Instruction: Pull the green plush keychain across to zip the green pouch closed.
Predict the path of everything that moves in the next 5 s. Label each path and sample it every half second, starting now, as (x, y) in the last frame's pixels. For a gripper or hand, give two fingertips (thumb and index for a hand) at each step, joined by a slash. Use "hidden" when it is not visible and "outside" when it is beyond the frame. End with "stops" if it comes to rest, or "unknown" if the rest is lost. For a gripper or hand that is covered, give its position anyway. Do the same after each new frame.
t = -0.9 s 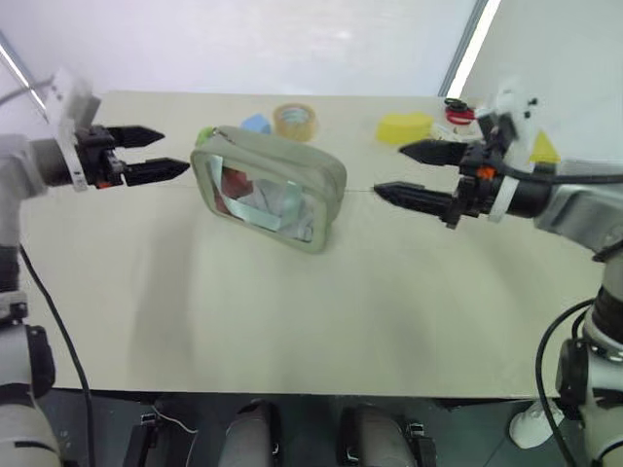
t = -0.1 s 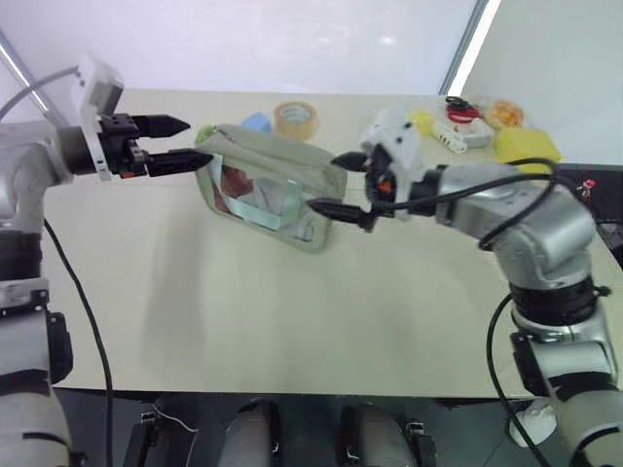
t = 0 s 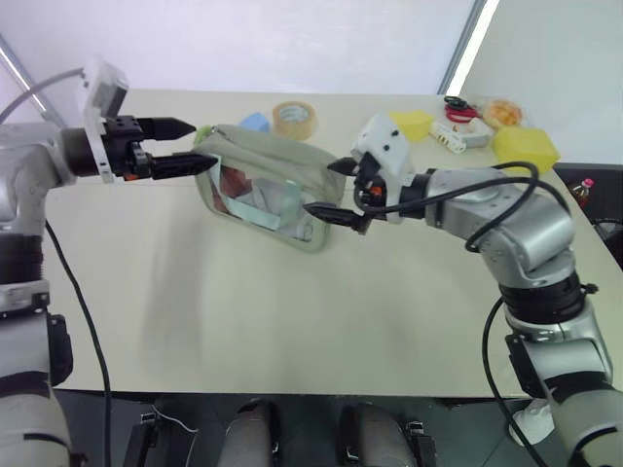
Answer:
green pouch with clear window: (271, 187) (283, 190) (289, 190) (290, 190) (287, 195) (281, 215) (282, 220) (282, 226) stops
green plush keychain: (206, 137) (205, 156) (213, 158) (213, 158) (207, 167) (192, 200) (193, 199) (193, 198) (193, 184) (200, 143) (244, 151)
left gripper: (197, 128)/(219, 160) (202, 143)/(223, 175) (200, 140)/(222, 172) (197, 138)/(219, 172) (192, 141)/(216, 174) (187, 141)/(210, 174) (165, 137)/(190, 169) (150, 163)/(173, 196) (176, 180)/(196, 202) (192, 153)/(201, 163) (223, 144)/(228, 160)
right gripper: (326, 166)/(303, 206) (356, 187)/(353, 193) (367, 171)/(354, 198) (314, 154)/(303, 180) (312, 174)/(306, 183) (311, 188)/(305, 201) (332, 181)/(323, 210) (345, 206)/(335, 223) (343, 214)/(334, 228) stops
bystander's hand: outside (591, 193)/(599, 203) outside outside outside (582, 182)/(591, 193) outside outside (590, 185)/(598, 197) outside outside

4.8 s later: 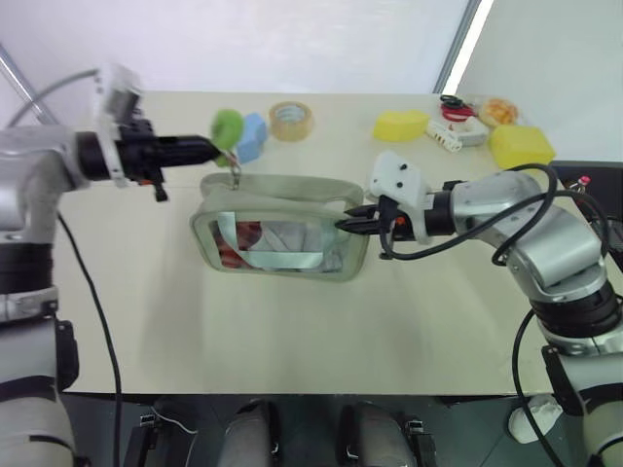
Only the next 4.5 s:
green pouch with clear window: (279, 227) (278, 227) (278, 227) (282, 223) (291, 223) (299, 227) (306, 233) (301, 233) stops
green plush keychain: (227, 134) (270, 175) (287, 191) (288, 189) (293, 186) (299, 184) (329, 182) (399, 199) (439, 228) (415, 244)
left gripper: (218, 147)/(221, 153) (230, 141)/(238, 172) (215, 180)/(226, 213) (208, 211)/(216, 227) (215, 212)/(220, 221) (221, 211)/(226, 220) (226, 212)/(232, 221) (223, 214)/(228, 223) (220, 216)/(226, 224) (223, 208)/(233, 229)
right gripper: (343, 212)/(334, 225) (341, 211)/(332, 223) (341, 207)/(331, 220) (335, 190)/(327, 214) (325, 180)/(317, 208) (313, 181)/(304, 202) (330, 180)/(323, 194) (405, 197)/(399, 209) (449, 228)/(442, 237) (419, 244)/(409, 258)

